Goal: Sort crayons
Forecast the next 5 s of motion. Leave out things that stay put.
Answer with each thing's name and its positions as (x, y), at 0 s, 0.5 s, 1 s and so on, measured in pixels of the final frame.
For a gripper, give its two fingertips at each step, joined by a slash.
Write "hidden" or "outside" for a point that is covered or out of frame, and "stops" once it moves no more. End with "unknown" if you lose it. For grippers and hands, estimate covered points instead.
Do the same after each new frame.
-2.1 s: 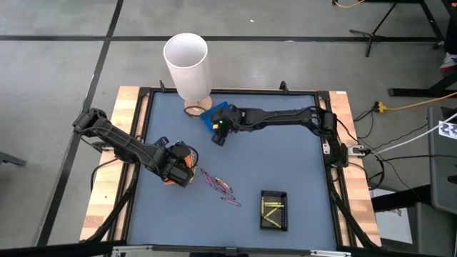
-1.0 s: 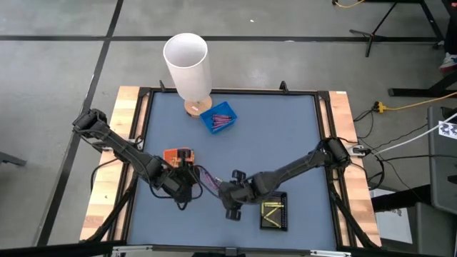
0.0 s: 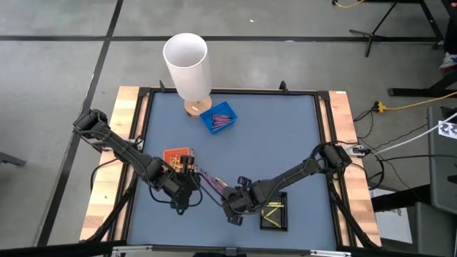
robot's left gripper: (199, 178)/(198, 183) (190, 194)/(189, 199) (169, 215)/(166, 220) (168, 214)/(165, 219) (169, 214)/(166, 219) (171, 213)/(168, 218) (178, 195)/(176, 199) (186, 154)/(186, 156) (189, 143)/(188, 144) (186, 148)/(186, 149) (188, 143)/(188, 143)
robot's right gripper: (233, 210)/(235, 202) (235, 210)/(237, 203) (237, 209)/(239, 201) (239, 208)/(241, 201) (236, 208)/(238, 202) (236, 204)/(236, 204) (236, 205)/(236, 204) (230, 198)/(230, 198) (225, 159)/(225, 159) (226, 126)/(226, 125) (225, 119)/(226, 117)

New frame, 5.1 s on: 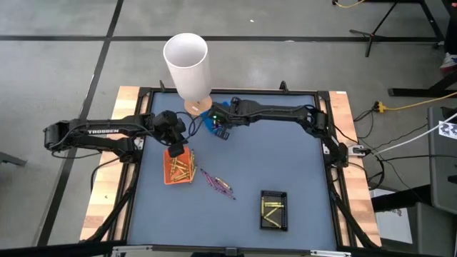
robot's right gripper: (225, 119)/(226, 117) (223, 121)/(226, 115) (222, 124)/(225, 119) (217, 155)/(219, 150) (222, 176)/(223, 170) (219, 181)/(220, 175) (222, 182)/(223, 176) (221, 184)/(223, 178) (221, 183)/(223, 178) (223, 181)/(225, 175) (224, 180)/(224, 177)

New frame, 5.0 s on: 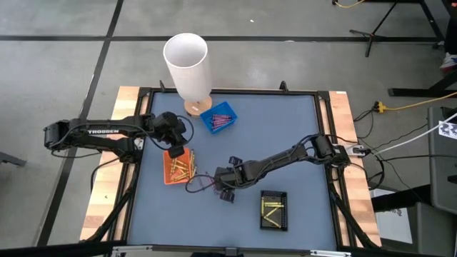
robot's left gripper: (188, 143)/(188, 143) (188, 143)/(188, 144) (193, 141)/(193, 141) (205, 151)/(205, 151) (218, 168)/(217, 172) (224, 181)/(221, 187) (220, 184)/(217, 189) (214, 179)/(212, 183) stops
robot's right gripper: (224, 180)/(224, 177) (224, 179)/(224, 178) (225, 183)/(225, 182) (241, 201)/(241, 200) (266, 215)/(266, 215) (274, 219)/(274, 218) (272, 224)/(272, 217) (269, 227)/(269, 219) stops

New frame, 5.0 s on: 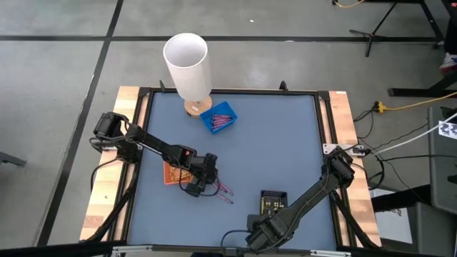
pink crayon: (226, 188) (226, 188) (230, 181) (242, 166) (249, 156) (251, 152) (251, 152) (251, 152) hidden hidden hidden
pink crayon: (218, 186) (219, 186) (222, 181) (229, 169) (233, 163) stops
robot's left gripper: (214, 180)/(212, 185) (211, 178)/(208, 183) (209, 181)/(209, 181) (211, 181)/(210, 181) (224, 167)/(224, 167) (227, 128)/(227, 129) (221, 113)/(221, 113) (222, 116)/(222, 116) (221, 113)/(222, 117) (227, 129)/(227, 133) (213, 135)/(213, 139)
robot's right gripper: (267, 228)/(267, 220) (267, 228)/(267, 220) (267, 228)/(267, 220) (267, 228)/(267, 220) (266, 220)/(267, 211) (264, 188)/(265, 180) (268, 160)/(270, 153) (260, 155)/(262, 148) (257, 146)/(259, 140) (255, 144)/(257, 138) (255, 154)/(257, 148)

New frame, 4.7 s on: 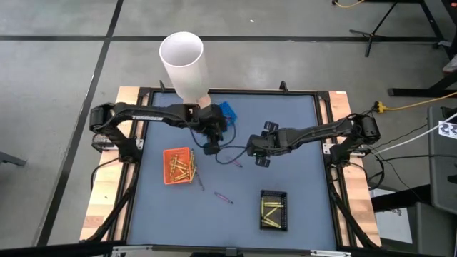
robot's left gripper: (223, 134)/(223, 139) (202, 136)/(202, 140) (190, 138)/(191, 142) stops
robot's right gripper: (259, 145)/(261, 139) (251, 154)/(253, 148) (249, 153)/(251, 147) (249, 154)/(251, 148) (249, 152)/(249, 151) (243, 150)/(243, 149) (225, 125)/(225, 125) (219, 113)/(220, 112) (220, 115)/(220, 113) (220, 115)/(224, 109) (217, 142)/(219, 135)

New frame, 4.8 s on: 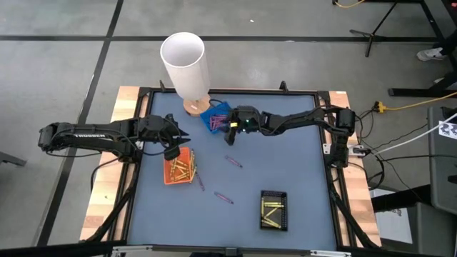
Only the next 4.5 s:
robot's right gripper: (217, 128)/(220, 122) (221, 155)/(223, 148) (225, 164)/(227, 157) (224, 163)/(226, 155) (222, 159)/(224, 152) (227, 161)/(231, 155) (228, 161)/(229, 159) (227, 160)/(227, 159) (212, 138)/(212, 137) (214, 118)/(214, 117)

